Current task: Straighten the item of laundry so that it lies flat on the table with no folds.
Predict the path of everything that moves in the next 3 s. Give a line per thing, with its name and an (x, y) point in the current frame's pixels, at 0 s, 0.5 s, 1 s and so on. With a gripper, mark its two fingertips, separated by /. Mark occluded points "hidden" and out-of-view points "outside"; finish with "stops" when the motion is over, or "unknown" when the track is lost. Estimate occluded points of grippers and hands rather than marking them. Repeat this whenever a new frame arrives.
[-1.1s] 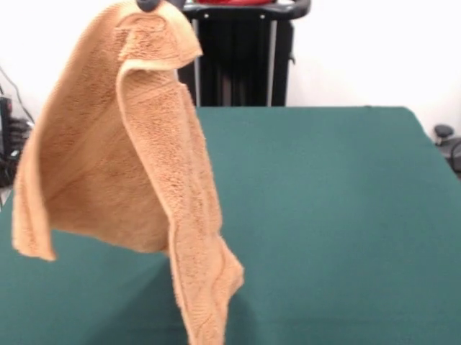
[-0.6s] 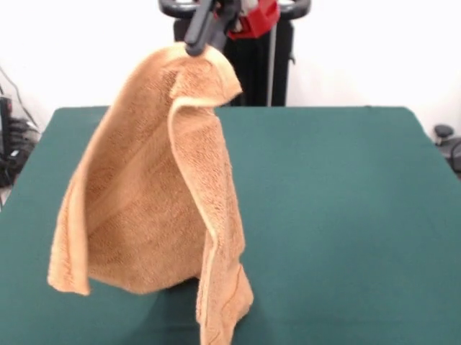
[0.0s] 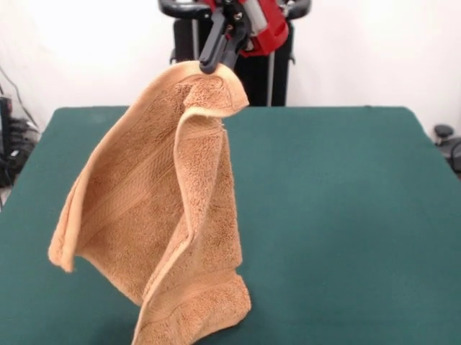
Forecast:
orange towel: (166, 206) (175, 197) (192, 184) (215, 165) (264, 170) (299, 166) (305, 168)
robot gripper: (207, 68)/(222, 73) (236, 63)/(250, 69) (267, 53)/(279, 61) (295, 41)/(305, 49) (335, 38)/(342, 45) (365, 48)/(369, 55) (376, 64)/(379, 70)

